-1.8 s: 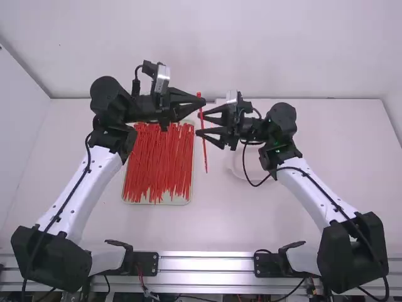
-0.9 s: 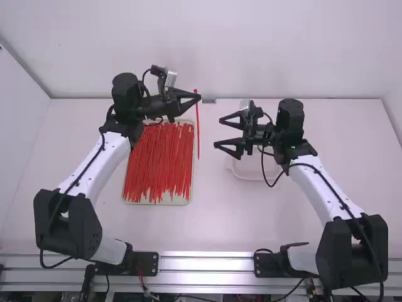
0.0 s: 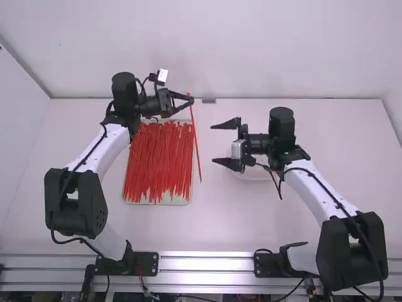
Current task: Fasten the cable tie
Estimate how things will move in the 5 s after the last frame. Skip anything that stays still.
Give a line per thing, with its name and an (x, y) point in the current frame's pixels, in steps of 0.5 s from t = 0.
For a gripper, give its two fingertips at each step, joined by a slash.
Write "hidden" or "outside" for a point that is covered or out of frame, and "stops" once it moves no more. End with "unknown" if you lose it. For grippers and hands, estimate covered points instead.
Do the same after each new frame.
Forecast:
red cable tie: (195, 138) (196, 145) (197, 145) (198, 145) (200, 144) (201, 143) (201, 142) (200, 141) (199, 131) (202, 125) (200, 126)
robot's left gripper: (193, 99)/(193, 99) (194, 106)/(194, 106) (195, 106)/(195, 106) (196, 108)/(196, 108) (197, 108)/(197, 108) (197, 108)/(197, 108) (198, 110)/(198, 110) (203, 113)/(203, 113) (203, 115)/(203, 115) (201, 107)/(201, 107) (205, 106)/(205, 106)
robot's right gripper: (212, 159)/(211, 128) (209, 164)/(207, 146) (202, 169)/(200, 161) (201, 168)/(201, 162) (201, 167)/(201, 162) (201, 164)/(201, 164) (200, 160)/(200, 160) (197, 161)/(197, 161) (195, 144)/(195, 144) (203, 125)/(203, 125) (195, 132)/(195, 132)

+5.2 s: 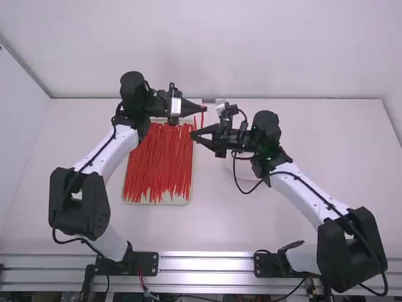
red cable tie: (199, 128) (200, 129) (201, 130) (202, 131) (202, 131) (203, 131) (204, 130) (206, 129) (207, 130) (209, 131) (209, 133)
robot's left gripper: (206, 108)/(206, 108) (205, 110)/(205, 110) (205, 113)/(205, 113) (207, 115)/(207, 115) (208, 116)/(208, 116) (208, 116)/(208, 116) (208, 116)/(208, 116) (212, 120)/(212, 120) (213, 120)/(213, 120) (215, 125)/(215, 125) (215, 126)/(215, 126)
robot's right gripper: (192, 134)/(192, 134) (198, 132)/(198, 132) (196, 135)/(196, 135) (197, 135)/(197, 135) (196, 135)/(196, 135) (197, 133)/(197, 133) (198, 131)/(198, 131) (200, 127)/(200, 127) (203, 127)/(203, 127) (205, 128)/(205, 128) (206, 132)/(207, 129)

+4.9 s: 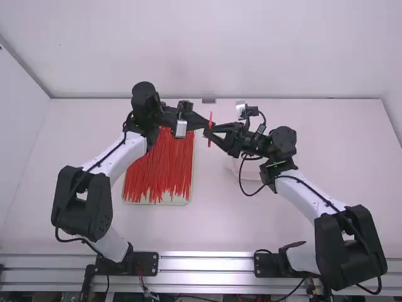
red cable tie: (210, 132) (207, 135) (210, 143) (212, 144) (214, 145) (215, 145) stops
robot's left gripper: (215, 125)/(215, 125) (213, 127)/(213, 127) (216, 135)/(216, 135) (220, 138)/(220, 138) stops
robot's right gripper: (206, 130)/(206, 128) (216, 132)/(218, 127) (218, 132)/(218, 125) (216, 131)/(217, 126) (214, 131)/(214, 129) (214, 129)/(214, 129) (215, 128)/(215, 128) (216, 126)/(216, 126) (216, 125)/(216, 125) (216, 125)/(216, 125) (219, 123)/(219, 123)

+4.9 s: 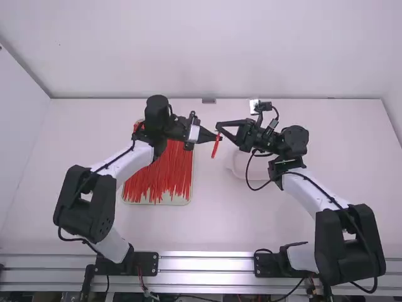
robot's left gripper: (222, 139)/(222, 139) (221, 141)/(221, 141) (222, 141)/(222, 141) (225, 141)/(224, 141) (226, 132)/(221, 152) (227, 129)/(217, 162) (223, 142)/(222, 147) (223, 144)/(223, 144) (224, 144)/(224, 144) (223, 150)/(223, 150) (219, 162)/(219, 162)

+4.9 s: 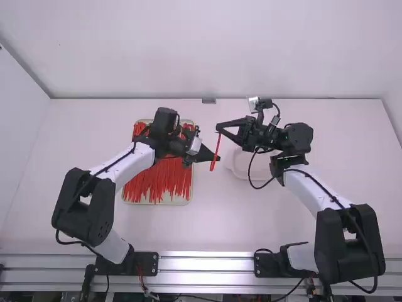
red cable tie: (217, 150) (216, 146) (216, 142) (216, 136) (218, 125) (220, 118) (229, 117) (247, 120) (258, 127) (260, 139) (262, 147)
robot's left gripper: (220, 159)/(220, 159) (217, 172)/(217, 172) (215, 174)/(215, 174) (220, 155)/(220, 155) (222, 143)/(222, 143) (223, 144)/(223, 144) (223, 125)/(224, 153) (217, 129)/(223, 152) (201, 138)/(215, 153) (187, 143)/(203, 154) (187, 144)/(201, 155)
robot's right gripper: (218, 125)/(218, 125) (219, 119)/(219, 119) (227, 107)/(233, 94) (240, 124)/(250, 118) (222, 133)/(230, 120) (210, 134)/(212, 130) (217, 132)/(217, 132) (237, 133)/(237, 133) (249, 138)/(249, 138) (256, 154)/(256, 154) (259, 154)/(259, 154)

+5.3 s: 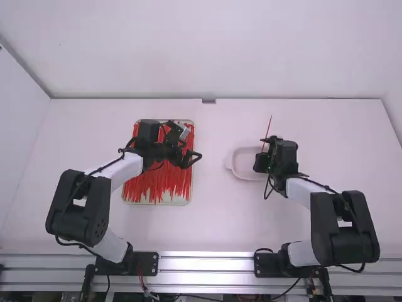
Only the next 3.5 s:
red cable tie: (263, 148) (255, 163) stops
robot's left gripper: (187, 144)/(201, 156) (187, 147)/(201, 159) (176, 141)/(193, 157) (172, 143)/(189, 158) (145, 142)/(162, 148) (133, 163)/(142, 164) (135, 179)/(137, 179) (132, 173)/(132, 173)
robot's right gripper: (258, 155)/(258, 155) (248, 153)/(270, 155) (253, 150)/(277, 151) (252, 153)/(277, 153) (277, 165)/(297, 166) (281, 179)/(290, 179) (290, 172)/(292, 172) (291, 172)/(291, 172)

